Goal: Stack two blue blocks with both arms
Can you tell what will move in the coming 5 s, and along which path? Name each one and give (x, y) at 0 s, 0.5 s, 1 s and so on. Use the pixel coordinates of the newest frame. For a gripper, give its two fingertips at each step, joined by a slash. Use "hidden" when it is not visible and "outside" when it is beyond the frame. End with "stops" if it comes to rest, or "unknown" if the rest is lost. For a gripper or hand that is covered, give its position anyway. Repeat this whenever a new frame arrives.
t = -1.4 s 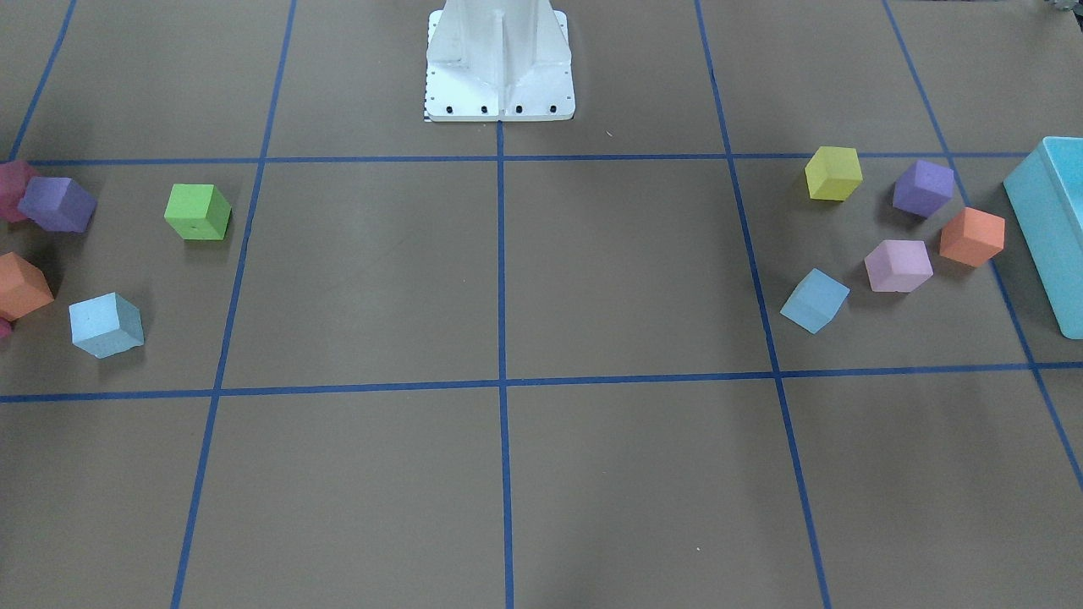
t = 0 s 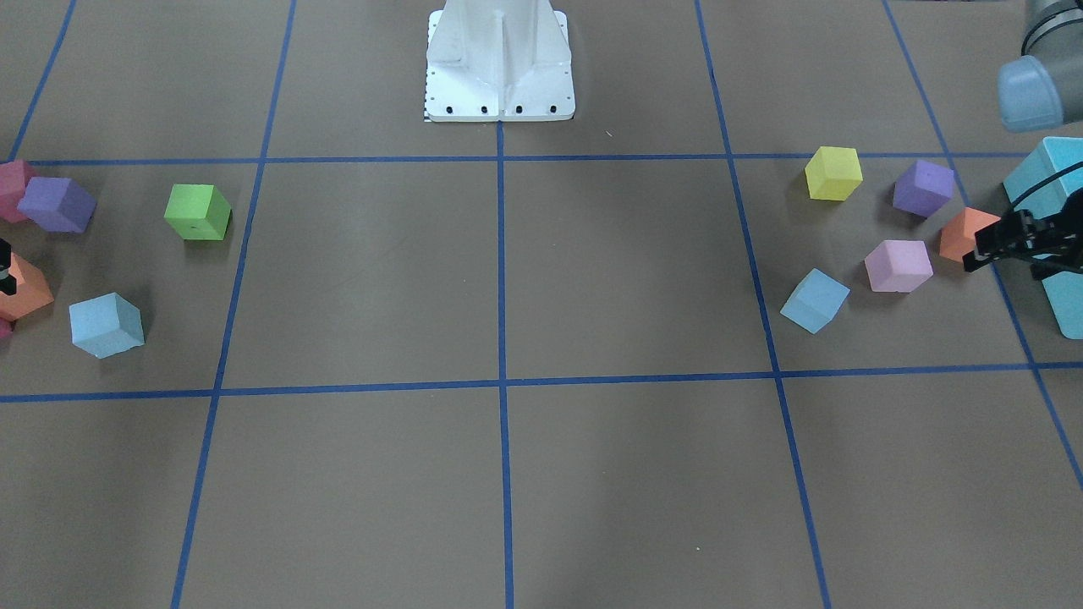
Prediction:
light blue block: (107, 325) (107, 325) (107, 325) (107, 325) (107, 325) (107, 325) (110, 324) (117, 322) (124, 320) (142, 320) (171, 321)
robot's left gripper: (1030, 275)/(966, 266) (894, 296)/(832, 282) (863, 303)/(804, 286) (862, 314)/(802, 294) (863, 316)/(804, 295) (863, 317)/(804, 296) (861, 316)/(802, 295) (861, 316)/(803, 295) (863, 317)/(805, 295) (851, 313)/(795, 288) (837, 307)/(784, 282)
robot's right gripper: (11, 289)/outside (30, 289)/outside (47, 294)/outside (88, 312)/(15, 332) (110, 310)/(40, 329) (123, 311)/(55, 331) (135, 317)/(70, 336) (143, 321)/(90, 337) (145, 320)/(105, 333) (163, 312)/(121, 324) (192, 318)/(149, 327)

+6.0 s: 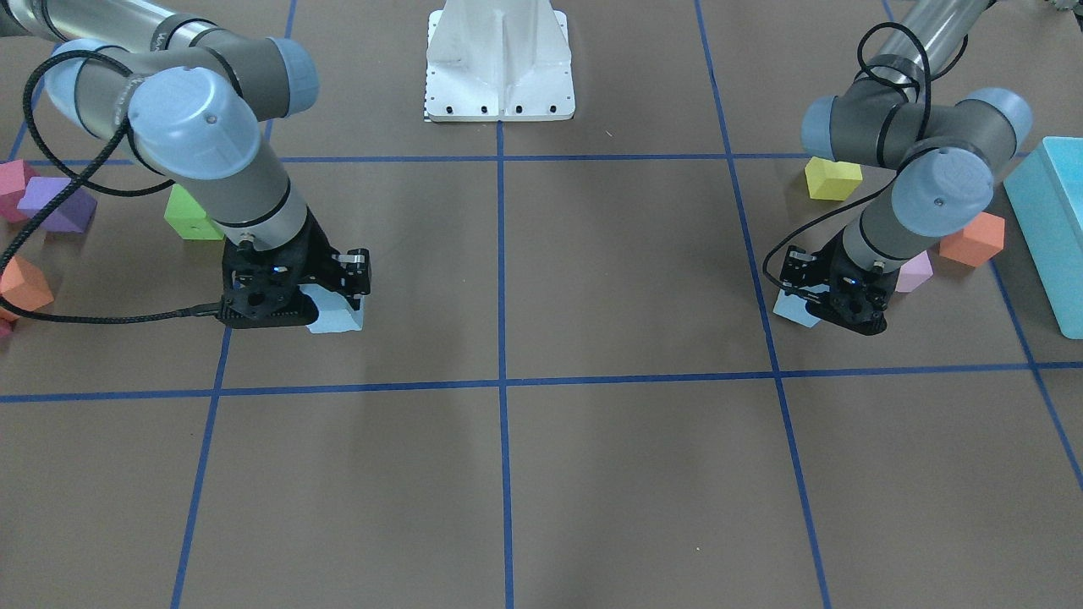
light blue block: (333, 306) (425, 297) (476, 300) (503, 310) (499, 315) stops
light blue block: (802, 299) (775, 298) (758, 298) (746, 299) (737, 301) (719, 304) (629, 318) (576, 318) (537, 313) (498, 308) (498, 308)
robot's left gripper: (823, 303)/(790, 290) (795, 295)/(762, 292) (770, 296)/(737, 298) (766, 295)/(734, 299) (765, 295)/(732, 299) (741, 299)/(707, 303) (654, 316)/(619, 319) (571, 306)/(535, 307) (531, 295)/(496, 296) (528, 306)/(493, 307) (522, 303)/(487, 304)
robot's right gripper: (356, 305)/(313, 307) (460, 297)/(419, 296) (510, 301)/(471, 298) (522, 314)/(483, 312) (525, 313)/(473, 312) (528, 321)/(465, 320) (437, 372)/(366, 376) (300, 417)/(223, 425) (266, 422)/(187, 431) stops

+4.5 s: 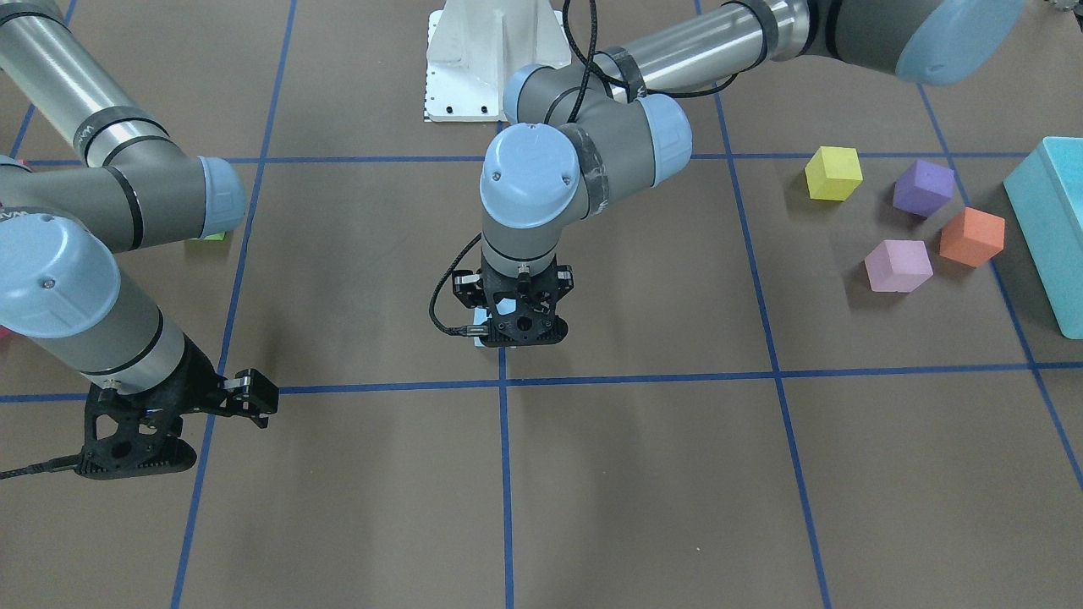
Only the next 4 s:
robot's left gripper: (528, 306)/(493, 307) (522, 303)/(487, 304) (516, 297)/(481, 298) (540, 298)/(478, 297) (561, 270)/(493, 270) (731, 269)/(661, 268) (1033, 258)/(955, 250) outside/(1054, 225) outside/(1057, 207)
robot's right gripper: (262, 421)/(183, 430) (263, 421)/(184, 430) (263, 421)/(184, 430) (234, 418)/(155, 435) (192, 421)/(112, 443) (85, 416)/(3, 430) outside outside outside

